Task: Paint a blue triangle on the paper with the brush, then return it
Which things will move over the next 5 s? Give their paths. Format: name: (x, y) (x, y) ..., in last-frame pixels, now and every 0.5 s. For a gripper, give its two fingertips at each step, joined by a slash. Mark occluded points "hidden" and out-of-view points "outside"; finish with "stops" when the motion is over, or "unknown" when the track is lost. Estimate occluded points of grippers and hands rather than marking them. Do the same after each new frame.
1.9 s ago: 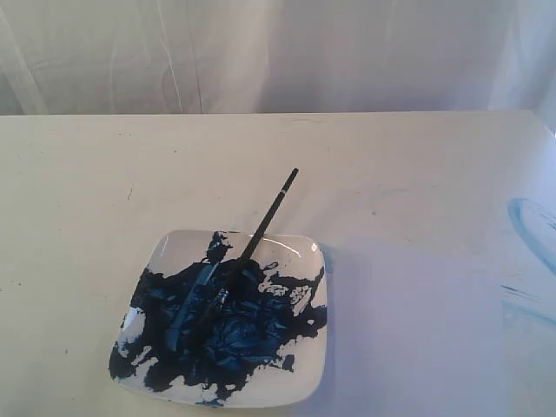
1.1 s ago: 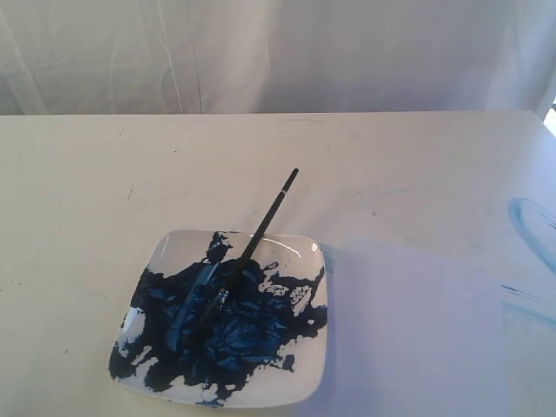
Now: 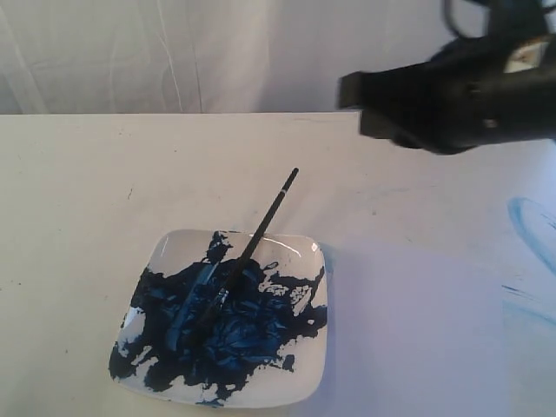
black paintbrush: (248, 252) (248, 252) (248, 252) (248, 252) (248, 252) (248, 252) (248, 252) (248, 252) (245, 253) (247, 211) (245, 130)
robot's right gripper: (356, 126)/(356, 126) (271, 179)/(272, 179) (273, 197)/(289, 205) (260, 174)/(289, 190) (259, 179)/(291, 199) (258, 188)/(287, 210) (259, 196)/(288, 219) (261, 202)/(286, 223) (270, 212)/(276, 217) (265, 162)/(271, 167) (246, 44)/(255, 47)

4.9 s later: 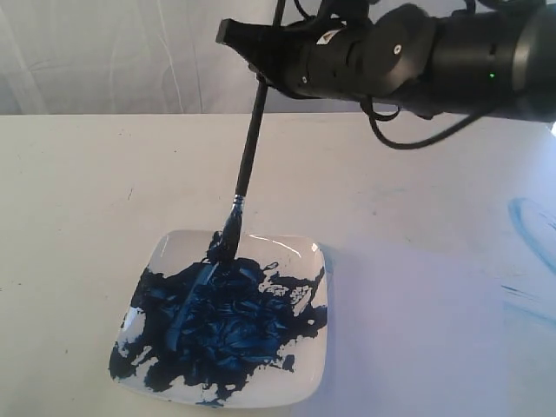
black paintbrush: (255, 127) (209, 142) (172, 161) (168, 197) (160, 205) (152, 206) (143, 204) (153, 195) (168, 185) (176, 178) (178, 172)
robot's right gripper: (251, 58)/(260, 61) (221, 91)/(231, 91) (145, 120)/(154, 118) (145, 146)/(154, 144) (148, 141)/(157, 138) (123, 151)/(132, 147) (110, 168)/(118, 165) (123, 145)/(132, 141) (150, 114)/(160, 111) (159, 132)/(168, 129) (157, 127)/(166, 124)

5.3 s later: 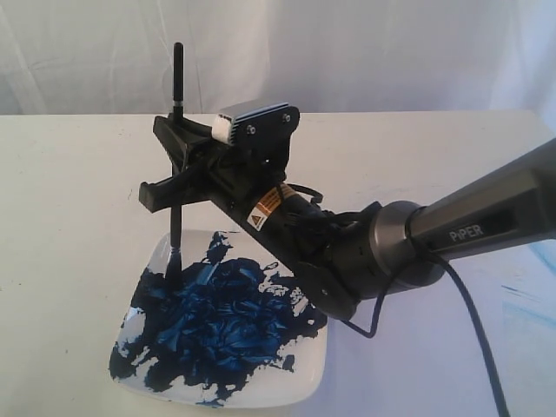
black paintbrush: (176, 169) (177, 169) (174, 161) (210, 145) (364, 136) (511, 146) (507, 117) (494, 97) (463, 110) (495, 110) (500, 115)
robot's right gripper: (155, 120)/(164, 117) (156, 124)/(165, 121) (154, 125)/(163, 123) (161, 86)/(170, 83) (401, 42)/(412, 42) outside outside outside (479, 1)/(486, 5) (486, 12)/(491, 11) (481, 34)/(486, 32)

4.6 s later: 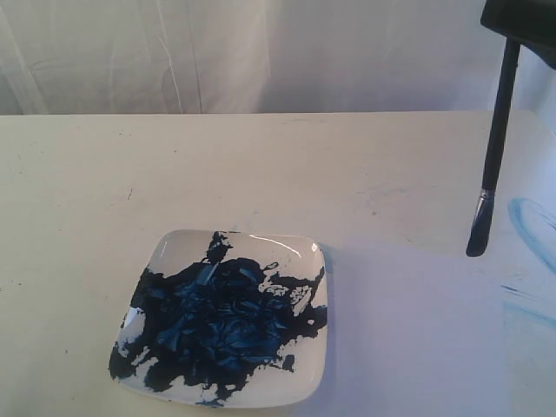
black paintbrush: (501, 110) (500, 116) (499, 122) (499, 121) (500, 118) (500, 117) (500, 117) (500, 117) (457, 127) (431, 130) (411, 131)
robot's left gripper: outside outside outside outside (193, 278)/(195, 280) (403, 386)/(407, 389) (383, 387)/(386, 391) (374, 389)/(376, 393) (373, 390)/(376, 394) (376, 379)/(378, 383) (377, 362)/(380, 366)
robot's right gripper: (486, 12)/(491, 11) (481, 35)/(486, 33) (480, 36)/(485, 35) (480, 36)/(485, 35) (485, 24)/(490, 23) (485, 24)/(490, 23) (485, 24)/(490, 23) (485, 24)/(490, 23) (426, 59)/(432, 56) (396, 46)/(402, 43) (362, 90)/(366, 86)

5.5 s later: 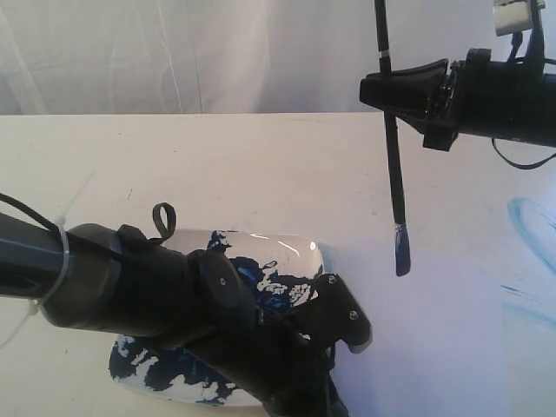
black paintbrush: (391, 131) (378, 146) (364, 160) (356, 169) (356, 170) (349, 177) (341, 189) (341, 197) (350, 189) (366, 169) (390, 140)
robot's left gripper: (372, 375)/(375, 379) (372, 376)/(375, 380) (373, 382)/(376, 386) (373, 385)/(376, 389) (372, 390)/(375, 394) (371, 385)/(373, 389) stops
robot's right gripper: (361, 92)/(365, 88) (349, 117)/(353, 113) (322, 127)/(326, 122) (322, 127)/(325, 123) (322, 127)/(325, 123) (313, 140)/(316, 136) (306, 157)/(309, 153) (305, 159)/(308, 155) (306, 159)/(308, 156) (336, 126)/(339, 122) (358, 99)/(362, 95)

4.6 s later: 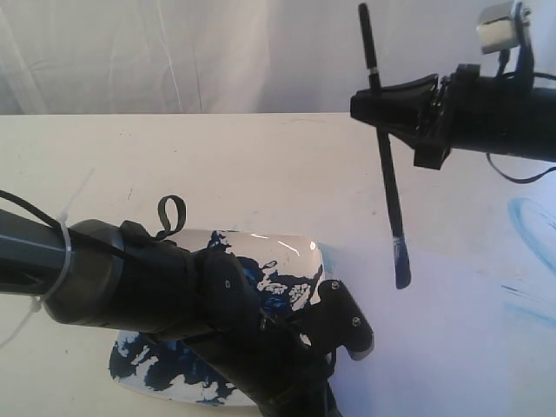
black paintbrush: (384, 146) (392, 139) (402, 102) (433, 66) (429, 83) (425, 100) (420, 118) (407, 142) (394, 166) (381, 187) (367, 194)
robot's right gripper: (352, 105)/(356, 101) (360, 94)/(364, 90) (384, 0)/(388, 3) outside outside (374, 1)/(381, 1) (401, 56)/(406, 53) (394, 112)/(399, 109) (383, 115)/(388, 112) (350, 151)/(355, 146) (333, 156)/(338, 151)

